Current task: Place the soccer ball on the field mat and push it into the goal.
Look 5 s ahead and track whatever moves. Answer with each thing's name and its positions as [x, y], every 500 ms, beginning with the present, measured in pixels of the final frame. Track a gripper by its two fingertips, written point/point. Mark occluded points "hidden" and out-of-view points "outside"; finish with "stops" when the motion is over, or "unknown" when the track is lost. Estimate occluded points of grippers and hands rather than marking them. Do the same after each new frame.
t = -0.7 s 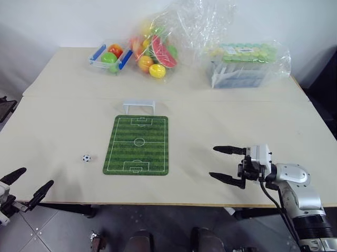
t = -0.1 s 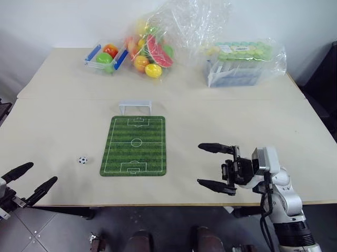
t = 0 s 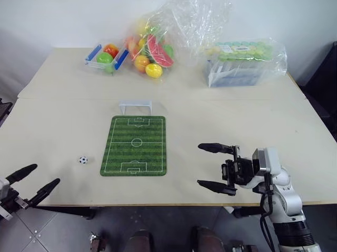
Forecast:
small black and white soccer ball: [83, 160] [83, 160] [83, 160] [110, 159] [131, 160] [136, 161] [137, 162] [137, 162] [137, 162] [137, 162] hidden
left gripper: [37, 165]/[60, 180] [64, 157]/[81, 169] [79, 155]/[90, 162] [112, 155]/[116, 162] [134, 155]/[135, 167] [138, 156]/[138, 173] [138, 159]/[137, 176] [136, 167]/[136, 177] [135, 174]/[136, 178] [145, 161]/[146, 164] [130, 140]/[132, 142]
right gripper: [198, 146]/[197, 181] [198, 155]/[198, 189] [199, 161]/[199, 195] [206, 158]/[205, 192] [211, 157]/[209, 190] [211, 159]/[207, 192] [210, 157]/[206, 190] [210, 151]/[205, 184] [210, 145]/[205, 177] [210, 146]/[204, 176] [215, 138]/[203, 164]

